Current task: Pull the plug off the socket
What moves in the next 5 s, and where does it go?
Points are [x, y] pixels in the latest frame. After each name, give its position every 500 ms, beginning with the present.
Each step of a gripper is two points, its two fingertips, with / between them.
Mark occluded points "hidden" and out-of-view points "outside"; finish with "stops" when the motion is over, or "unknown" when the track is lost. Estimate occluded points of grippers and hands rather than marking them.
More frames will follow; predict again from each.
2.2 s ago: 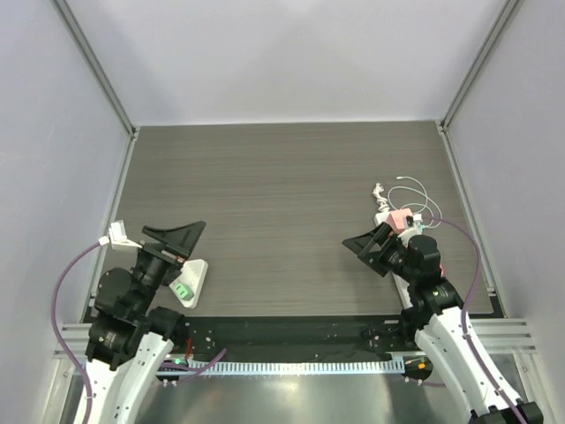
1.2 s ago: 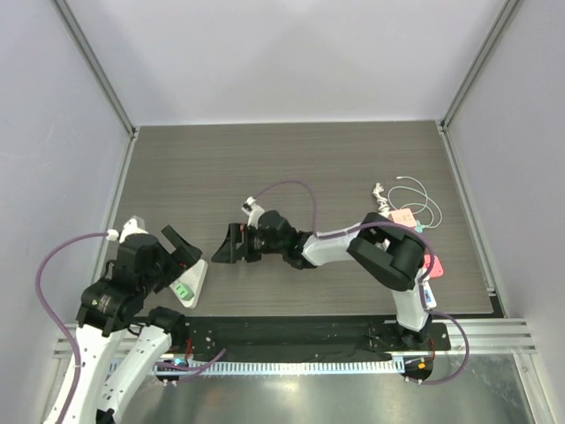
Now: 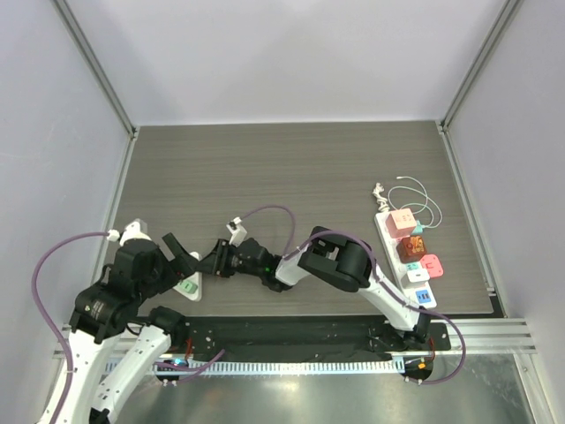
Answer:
white triangular socket: [184, 276] [212, 272] [237, 269] [239, 270] [240, 270] stops
small green plug: [188, 286] [214, 281] [237, 278] [238, 279] hidden hidden [241, 279] [241, 279] hidden hidden [247, 279]
robot's left gripper: [170, 276]/[197, 260] [178, 270]/[206, 254] [198, 270]/[223, 255] [205, 265]/[230, 248] [203, 263]/[228, 247] [206, 259]/[230, 244] [216, 261]/[236, 249] [224, 289]/[243, 280] [231, 288]/[248, 281] [234, 282]/[249, 275] [230, 283]/[252, 273]
robot's right gripper: [195, 267]/[200, 268] [224, 263]/[228, 264] [249, 260]/[256, 263] [243, 272]/[262, 269] [237, 284]/[261, 270] [235, 285]/[257, 270] [266, 255]/[291, 252] [253, 258]/[272, 260] [247, 259]/[260, 264] [248, 263]/[259, 267] [248, 266]/[254, 268]

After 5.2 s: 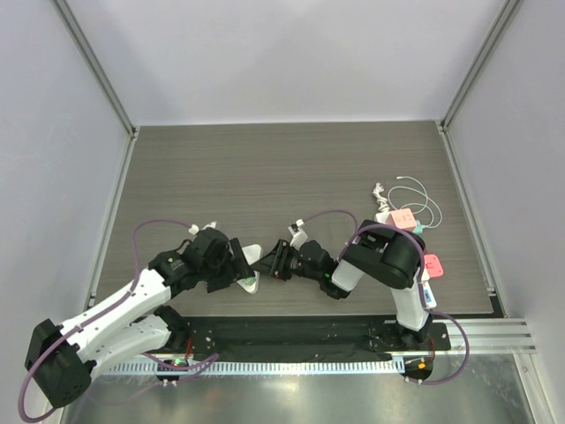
white triangular socket: [245, 269] [240, 273] [243, 272] [247, 271] [241, 269] [236, 266] [234, 265] [240, 263] [246, 262] [251, 262] [252, 262]
small green plug: [247, 279] [240, 285] [241, 285] [243, 285] [237, 283] [231, 280] [229, 273] [235, 250] [247, 226] [275, 206] [287, 195]
robot's left gripper: [230, 283]/[253, 273] [232, 285]/[253, 277] [233, 283]/[249, 276] [239, 283]/[248, 279] [232, 279]/[240, 275] [225, 277]/[234, 273] [222, 273]/[231, 270] [221, 270]/[229, 267] [238, 215]/[245, 211] [275, 204]/[281, 200] [286, 195]/[291, 191]
robot's right gripper: [251, 267]/[256, 269] [245, 273]/[251, 274] [247, 272]/[254, 273] [253, 270]/[260, 271] [248, 266]/[254, 267] [240, 265]/[247, 266] [239, 262]/[246, 264] [246, 261]/[253, 263] [252, 262]/[258, 264] [257, 261]/[263, 263] [257, 261]/[263, 263]

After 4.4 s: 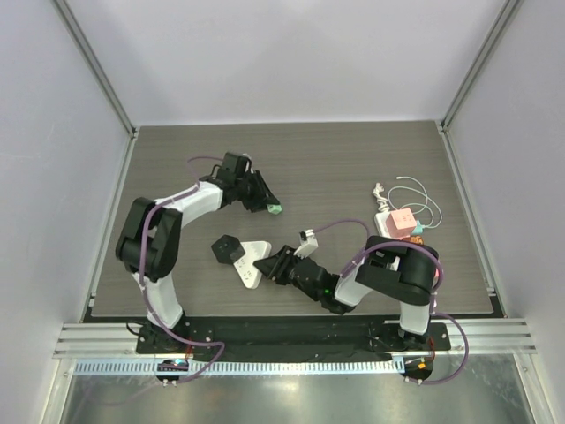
small green plug: [274, 208] [287, 195] stops
robot's left gripper: [272, 206]/[278, 202] [286, 195]/[291, 191] [273, 196]/[294, 183] [245, 192]/[271, 179] [210, 240]/[238, 229] [204, 262]/[232, 248] [211, 259]/[236, 241] [218, 259]/[235, 244] stops
robot's right gripper: [256, 261]/[262, 263] [257, 261]/[263, 263] [257, 261]/[263, 262] [257, 261]/[263, 262] [257, 261]/[263, 262] [256, 261]/[262, 262] [256, 261]/[262, 262] [256, 261]/[262, 262] [252, 259]/[259, 261] [245, 263]/[256, 263] [244, 264]/[251, 264]

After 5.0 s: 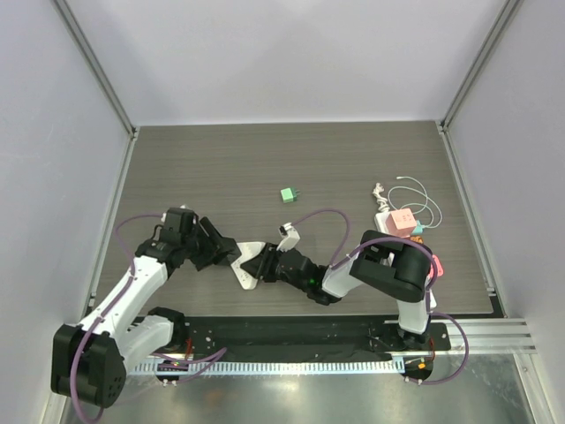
white triangular socket: [247, 263] [245, 259] [238, 254] [231, 253] [241, 248] [256, 254] [270, 258] [278, 257] [279, 257] [278, 256] [269, 256]
black cube adapter plug: [225, 251] [223, 247] [216, 240] [208, 240] [215, 236] [223, 219] [249, 197] [262, 198] [261, 198] [255, 199] [252, 200]
robot's left gripper: [218, 259]/[232, 247] [217, 254]/[230, 242] [210, 249]/[224, 236] [198, 248]/[214, 237] [205, 243]/[221, 233] [211, 231]/[226, 221] [245, 199]/[258, 188] [257, 204]/[268, 193] [256, 203]/[268, 192] [245, 206]/[264, 189] [229, 188]/[251, 175]
robot's right gripper: [243, 264]/[250, 264] [243, 259]/[250, 260] [237, 255]/[246, 256] [227, 255]/[234, 255] [237, 252]/[244, 254] [252, 257]/[259, 260] [266, 260]/[271, 263] [275, 259]/[280, 262] [276, 260]/[281, 263] [276, 260]/[280, 263] [269, 258]/[274, 261]

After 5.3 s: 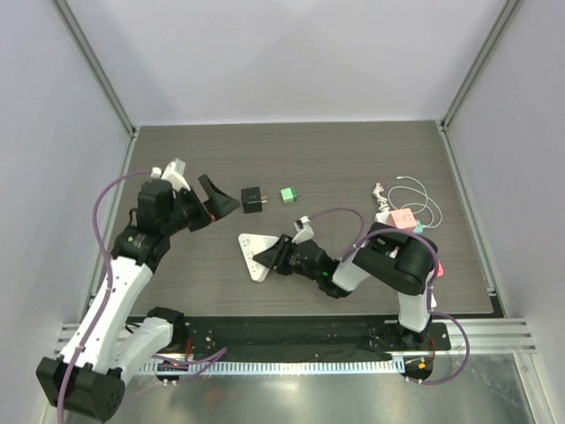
white triangular socket: [259, 255] [197, 265] [178, 272] stops
robot's left gripper: [216, 213]/[238, 202] [184, 212]/[208, 196] [168, 207]/[196, 191] [169, 194]/[197, 180] [199, 193]/[223, 185] [260, 184]/[279, 176] [314, 172]/[334, 169] [337, 201]/[354, 204] [345, 204]/[361, 208] stops
robot's right gripper: [255, 258]/[261, 260] [194, 272]/[200, 270] [177, 284]/[186, 279] [179, 283]/[196, 274] [212, 262]/[232, 261] [291, 259]/[317, 262] [361, 234]/[390, 249] [406, 216]/[436, 234] [399, 223]/[426, 242] [393, 221]/[422, 236] [389, 212]/[417, 223]

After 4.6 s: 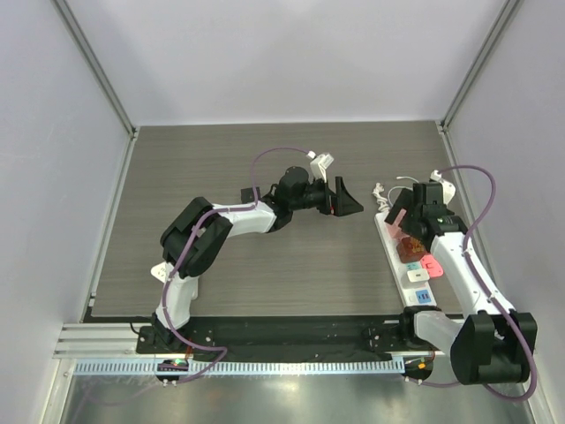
long white power strip with colourful plugs: [405, 260] [405, 258] [405, 257] [399, 249] [377, 231] [362, 225] stops
robot's left gripper: [348, 205]/[363, 208] [346, 203]/[361, 207] [340, 198]/[356, 201] [338, 197]/[353, 198] [338, 196]/[353, 196] [335, 199]/[349, 198] [342, 209]/[352, 207] [346, 218]/[351, 218] [347, 227]/[350, 227] [349, 226]/[353, 225] [353, 228]/[356, 228]
robot's right gripper: [393, 219]/[422, 234] [389, 212]/[417, 222] [386, 212]/[413, 221] [383, 207]/[409, 216] [377, 190]/[395, 205] [361, 186]/[384, 202] [365, 204]/[392, 218] [351, 228]/[380, 237] [349, 234]/[375, 241] [344, 236]/[370, 242] [351, 234]/[374, 240]

